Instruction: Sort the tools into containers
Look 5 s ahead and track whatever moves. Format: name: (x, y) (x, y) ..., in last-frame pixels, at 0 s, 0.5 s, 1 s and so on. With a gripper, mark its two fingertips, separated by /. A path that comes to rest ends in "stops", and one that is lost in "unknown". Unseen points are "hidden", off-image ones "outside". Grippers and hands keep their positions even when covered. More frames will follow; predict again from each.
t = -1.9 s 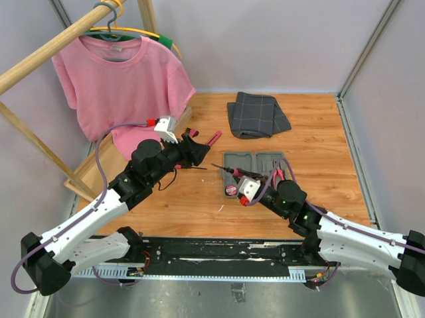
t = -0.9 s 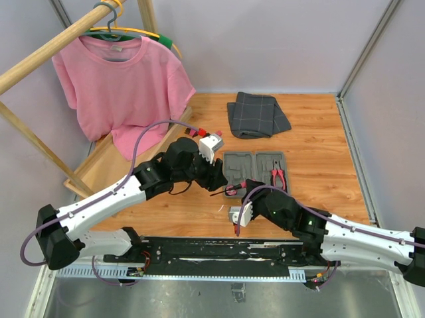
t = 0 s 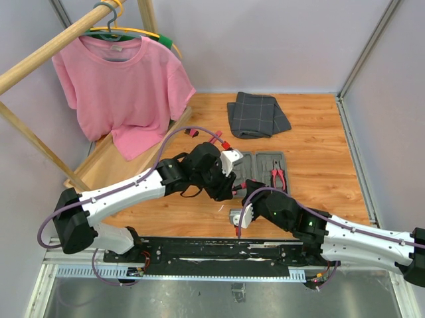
pink-handled screwdriver: (235, 187) (235, 187) (228, 180) (220, 165) (214, 152) (215, 151) (220, 152) (226, 153) (230, 156) (248, 165) (265, 170)
robot's left gripper: (228, 192)/(233, 197) (229, 196)/(229, 196) (222, 191)/(223, 192) (213, 175)/(214, 175) (211, 162)/(211, 163) (212, 160)/(213, 160) (219, 164)/(219, 164) (224, 166)/(224, 167) (220, 162)/(230, 171) (216, 158)/(228, 166) (214, 159)/(226, 163)
robot's right gripper: (246, 185)/(246, 181) (246, 185)/(246, 180) (246, 190)/(246, 177) (243, 187)/(249, 173) (237, 175)/(250, 162) (227, 158)/(240, 153) (226, 145)/(233, 145) (223, 147)/(225, 147) (224, 150)/(226, 150) (244, 156)/(248, 155) (266, 159)/(271, 158)

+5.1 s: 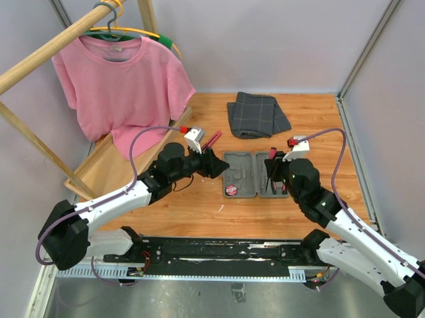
pink-handled screwdriver: (270, 170) (254, 167) (247, 162) (247, 164) (248, 164) (251, 166) (254, 168) (258, 170) (272, 173) (274, 178) (273, 179)
robot's left gripper: (219, 160)/(229, 165) (239, 174)/(247, 182) (245, 179)/(248, 183) (245, 180)/(246, 180) (246, 180)/(246, 180) (246, 180)/(246, 180) (243, 177)/(248, 182) (229, 163)/(236, 167) (215, 152)/(224, 155) (209, 150)/(218, 152) (209, 145)/(217, 147)
robot's right gripper: (267, 159)/(272, 159) (251, 156)/(256, 156) (243, 153)/(246, 153) (243, 153)/(248, 153) (249, 153)/(257, 153) (251, 152)/(254, 152) (251, 154)/(255, 153) (258, 157)/(262, 156) (270, 160)/(275, 160) (269, 164)/(274, 163) (267, 173)/(271, 172)

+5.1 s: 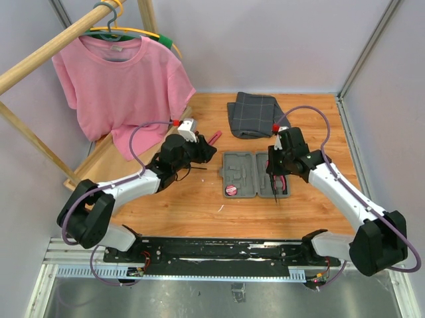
pink-handled screwdriver: (272, 180) (272, 174) (269, 172) (267, 171) (264, 170) (263, 171) stops
robot's left gripper: (207, 147)/(216, 148) (212, 152)/(219, 153) (220, 161)/(226, 161) (223, 164)/(226, 164) stops
robot's right gripper: (268, 171)/(273, 170) (269, 164)/(273, 165) (266, 162)/(271, 163) (265, 161)/(270, 162) (261, 162)/(265, 163) (259, 162)/(263, 163) (257, 161)/(264, 162) (259, 159)/(264, 160) (260, 163)/(262, 164) (260, 164)/(262, 164) (260, 156)/(263, 157)

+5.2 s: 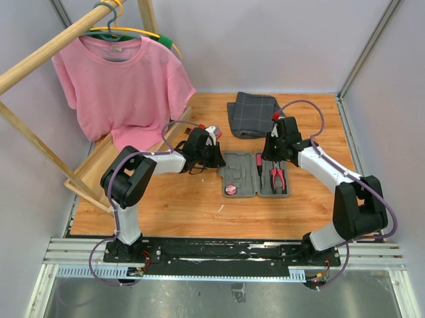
robot's left gripper: (223, 164)/(225, 164) (223, 164)/(225, 164) (223, 164)/(225, 164) (223, 164)/(225, 164) (223, 164)/(225, 164) (223, 163)/(224, 163) (221, 161)/(223, 162) (212, 162)/(217, 162) (184, 163)/(192, 160) (170, 169)/(183, 161) (168, 169)/(183, 159)
robot's right gripper: (261, 157)/(264, 157) (260, 168)/(262, 168) (260, 172)/(262, 172) (260, 171)/(260, 171) (259, 173)/(259, 173) (259, 173)/(261, 173) (267, 170)/(272, 169) (274, 176)/(280, 175) (274, 179)/(281, 178) stops

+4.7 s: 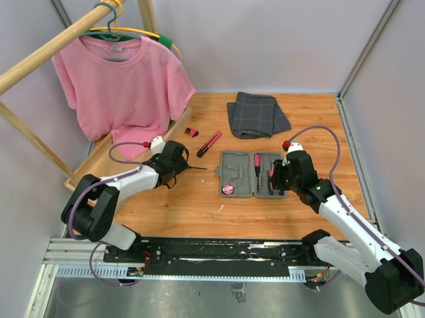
pink-handled screwdriver: (188, 167) (188, 167) (187, 168) (182, 172) (190, 168) (208, 166) (225, 166) (230, 168) (232, 169) (235, 176) (238, 184)
robot's left gripper: (169, 171)/(182, 163) (168, 169)/(183, 159) (170, 167)/(181, 161) (176, 164)/(180, 162) (187, 155)/(191, 154) (208, 149)/(212, 150) (226, 155)/(229, 155) (232, 157)/(236, 158) (231, 157)/(235, 158) (220, 153)/(230, 155) (217, 148)/(231, 152)
robot's right gripper: (271, 179)/(278, 178) (271, 179)/(278, 178) (270, 180)/(277, 180) (270, 180)/(277, 180) (269, 177)/(276, 177) (256, 170)/(266, 169) (234, 179)/(240, 176) (225, 179)/(229, 177) (226, 178)/(227, 178) (243, 165)/(243, 164) (236, 179)/(236, 178)

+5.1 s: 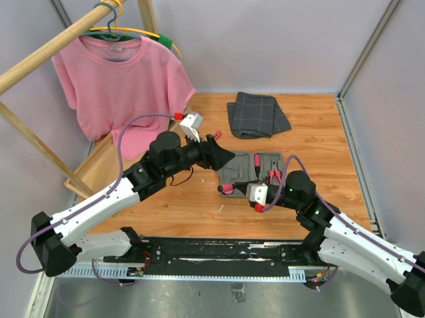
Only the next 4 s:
pink-handled screwdriver: (239, 185) (240, 198) (239, 196) (239, 192) (236, 183) (229, 168) (226, 162) stops
robot's left gripper: (221, 149)/(235, 154) (228, 174)/(240, 184) (230, 189)/(240, 199) (235, 196)/(238, 199) (229, 188)/(233, 192) (223, 175)/(227, 177) (221, 170)/(225, 172) (223, 168)/(227, 169) (224, 168)/(227, 170)
robot's right gripper: (234, 185)/(234, 184) (242, 194)/(242, 193) (251, 187)/(251, 187) (252, 186)/(252, 184) (253, 188)/(253, 180) (235, 190)/(240, 180) (232, 166)/(241, 164) (234, 155)/(240, 157) (224, 159)/(227, 160)

